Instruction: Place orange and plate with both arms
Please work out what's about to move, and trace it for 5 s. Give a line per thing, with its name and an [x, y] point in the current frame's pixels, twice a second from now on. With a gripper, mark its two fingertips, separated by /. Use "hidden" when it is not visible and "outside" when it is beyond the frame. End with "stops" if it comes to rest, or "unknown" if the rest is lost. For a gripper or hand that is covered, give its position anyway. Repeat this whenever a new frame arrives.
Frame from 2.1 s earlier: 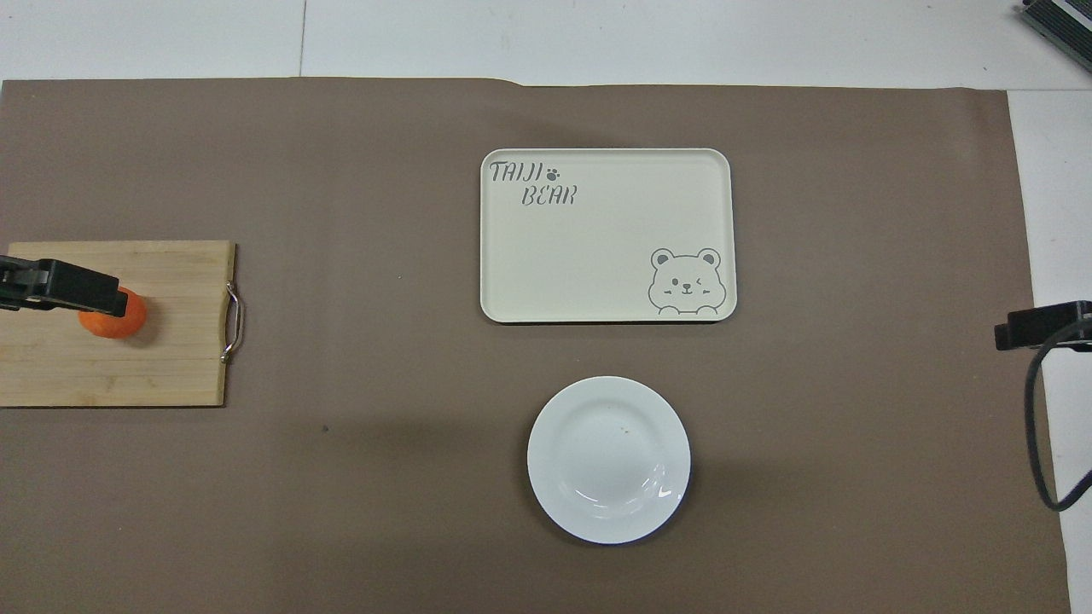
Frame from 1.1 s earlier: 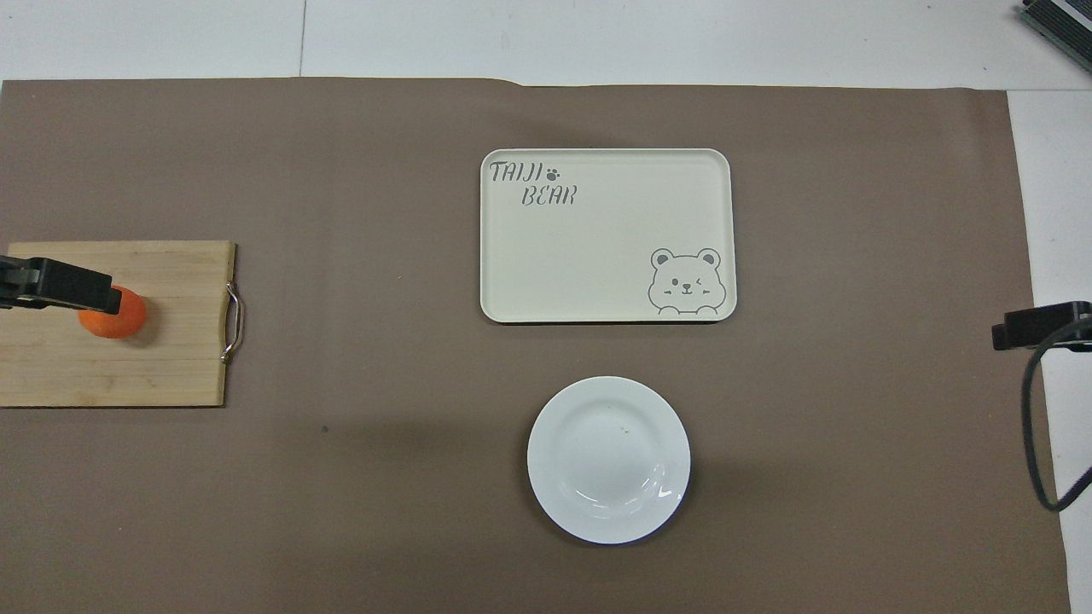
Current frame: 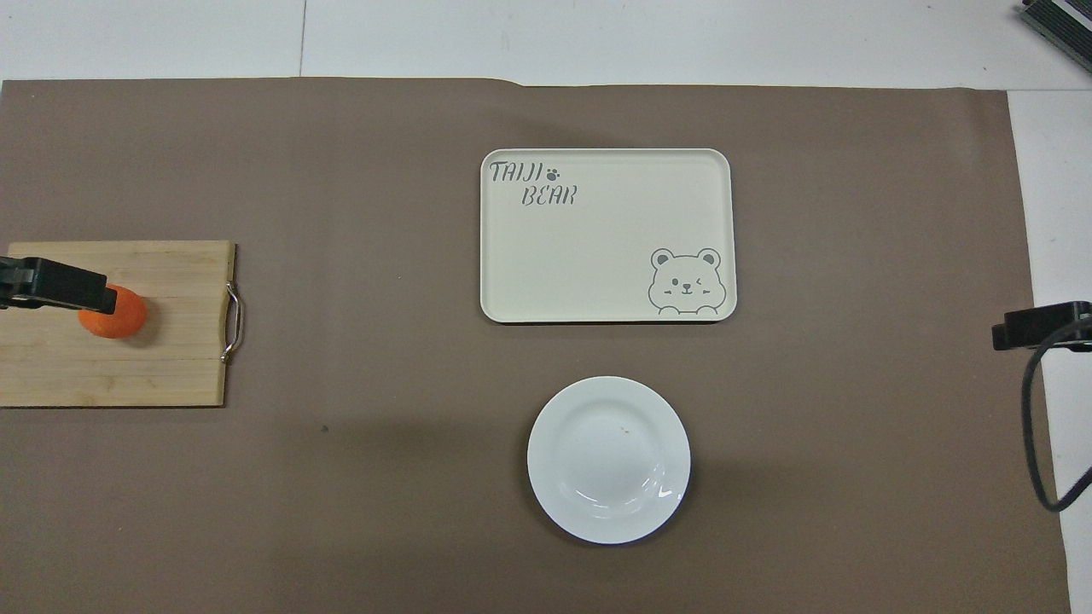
orange: [113, 312] [113, 312] [113, 312] [113, 312] [112, 312] [110, 311] [131, 300] [247, 291] [406, 326] hidden hidden
robot's left gripper: [98, 296]/outside [84, 297]/outside [77, 283]/outside [108, 296]/[34, 289] [130, 301]/[67, 293] [134, 303]/[72, 296] [138, 292]/[84, 284] [274, 278]/[220, 263] [440, 326]/[388, 307] [581, 393]/[527, 375] [620, 446]/[569, 426]

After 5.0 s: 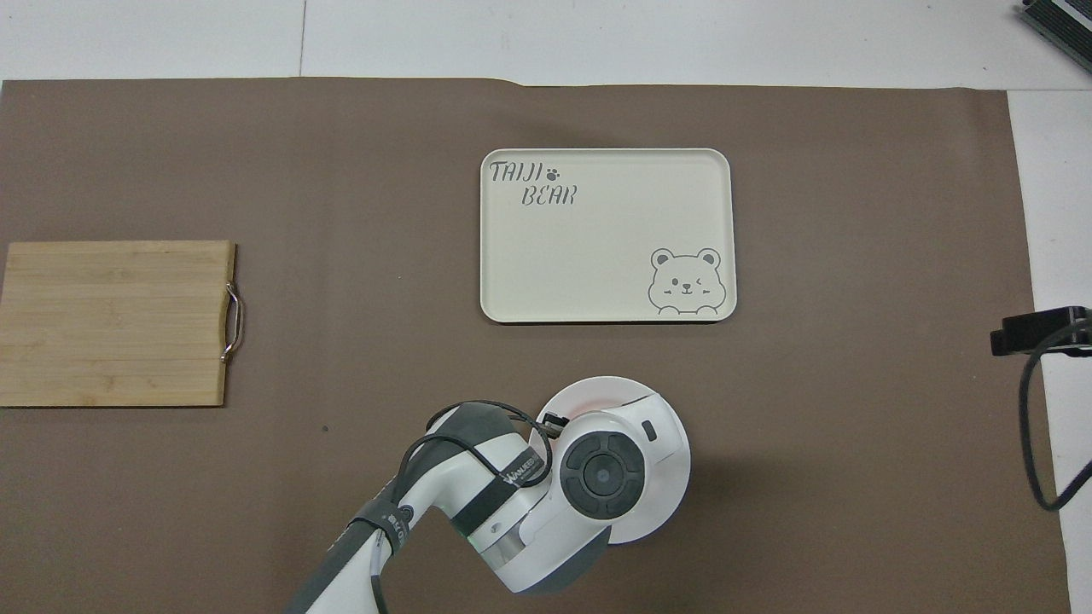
orange: hidden hidden [594, 440] [594, 440] [594, 440] [594, 440] [594, 440] [594, 440] [594, 440] [581, 427] [595, 400]
robot's left gripper: [620, 445]/[569, 426] [612, 425]/[548, 406] [471, 324]/[402, 311] [293, 263]/[219, 245] [232, 258]/[145, 236] [184, 276]/[90, 256] [178, 289]/[84, 270] [176, 291]/[82, 272] [175, 291]/[81, 272] [148, 286]/[49, 268] [147, 286]/[48, 268]
robot's right gripper: outside/[1001, 343] outside/[995, 347] [994, 354]/[914, 349] [877, 365]/[818, 354] [781, 391]/[733, 384] [737, 411]/[698, 407] [707, 424]/[674, 421] [681, 435]/[649, 430] [671, 443]/[643, 440] [654, 444]/[651, 443] [655, 431]/[653, 431]

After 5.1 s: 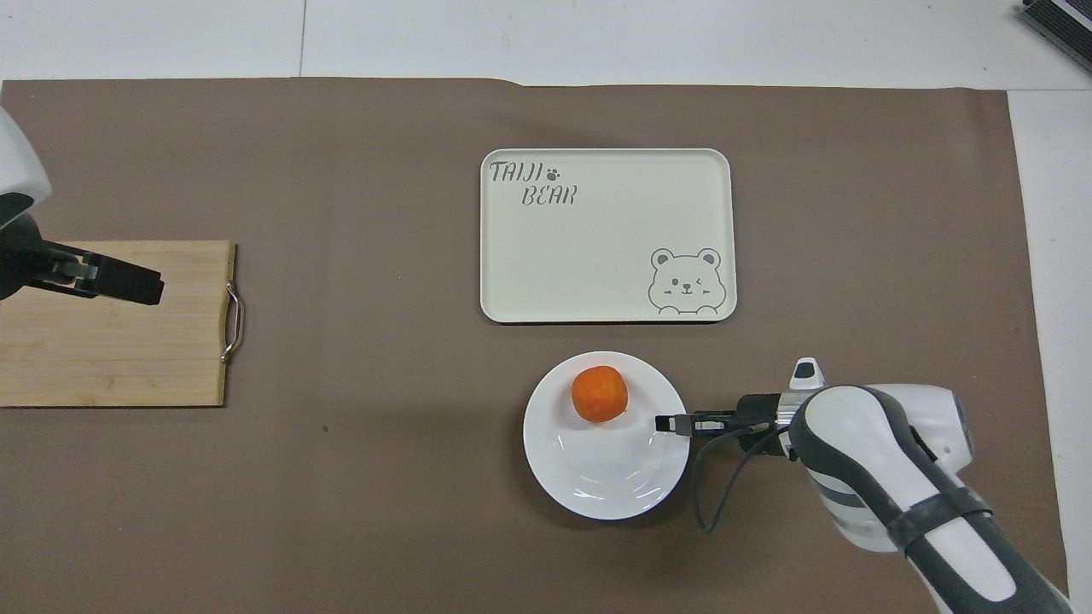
orange: [599, 394] [594, 359] [620, 302] [629, 215] [573, 183] [574, 234] [607, 264] stops
white round plate: [606, 435] [618, 390] [641, 319] [625, 228] [598, 208] [601, 234] [614, 235] stops
robot's right gripper: [659, 421]/[657, 422] [672, 377]/[670, 378] [697, 309]/[695, 309] [684, 216]/[682, 216] [649, 202]/[646, 201] [658, 227]/[655, 227] [668, 230]/[661, 229] [707, 232]/[667, 230] [800, 210]/[741, 211] [877, 249]/[807, 236] [979, 279]/[898, 260]

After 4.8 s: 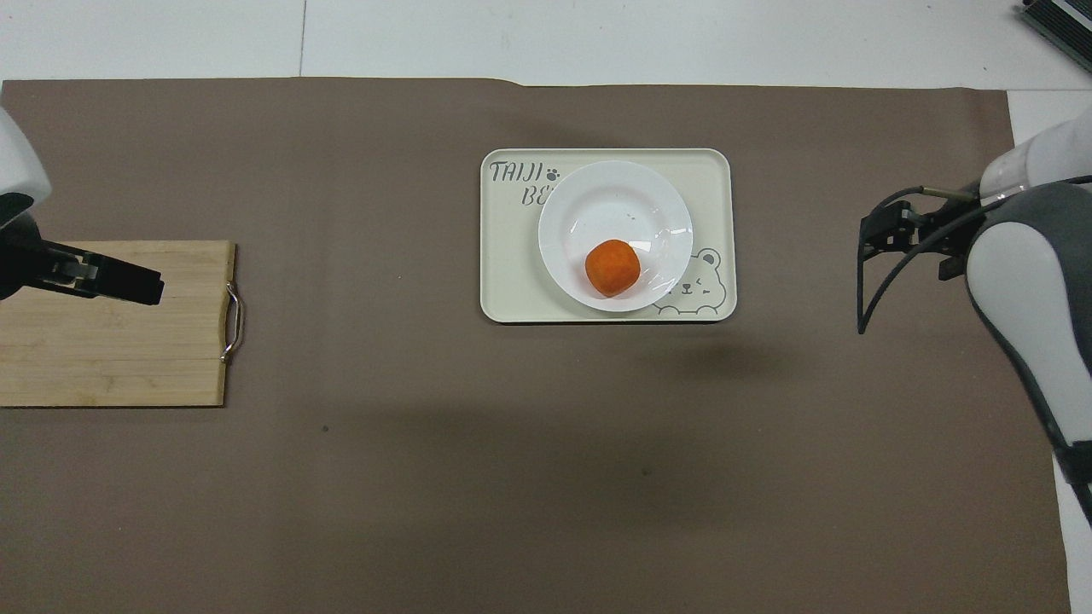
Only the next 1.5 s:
robot's right gripper: [941, 271]/[866, 252] [1023, 302]/[932, 283] [1077, 326]/[976, 315] [1085, 325]/[984, 319]

